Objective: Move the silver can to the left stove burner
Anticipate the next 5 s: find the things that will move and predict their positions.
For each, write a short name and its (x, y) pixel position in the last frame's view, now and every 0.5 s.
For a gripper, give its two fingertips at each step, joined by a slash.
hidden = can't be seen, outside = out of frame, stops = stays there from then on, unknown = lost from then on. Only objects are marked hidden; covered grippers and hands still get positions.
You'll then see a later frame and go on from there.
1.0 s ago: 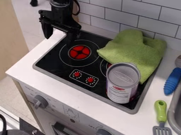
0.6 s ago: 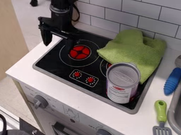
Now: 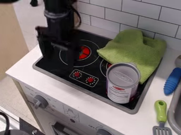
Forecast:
silver can with purple and white label: (123, 83) (123, 83) (123, 83) (123, 83) (123, 83) (123, 83) (121, 80) (116, 73) (111, 65) (100, 61) (89, 56)
black robot gripper: (48, 60)/(70, 70) (64, 86)/(91, 97) (91, 109)/(123, 117) (105, 116)/(139, 116) (116, 112)/(148, 108) (115, 105)/(146, 101) (111, 98)/(141, 93) (107, 89)/(134, 84) (103, 81)/(128, 76) (91, 75)/(116, 70) (80, 69)/(104, 64)

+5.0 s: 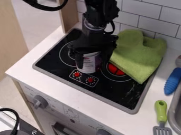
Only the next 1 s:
silver can with purple and white label: (89, 56) (82, 51) (78, 43)
black robot gripper: (80, 69)/(104, 64) (69, 62)/(95, 62) (65, 50)/(91, 50)

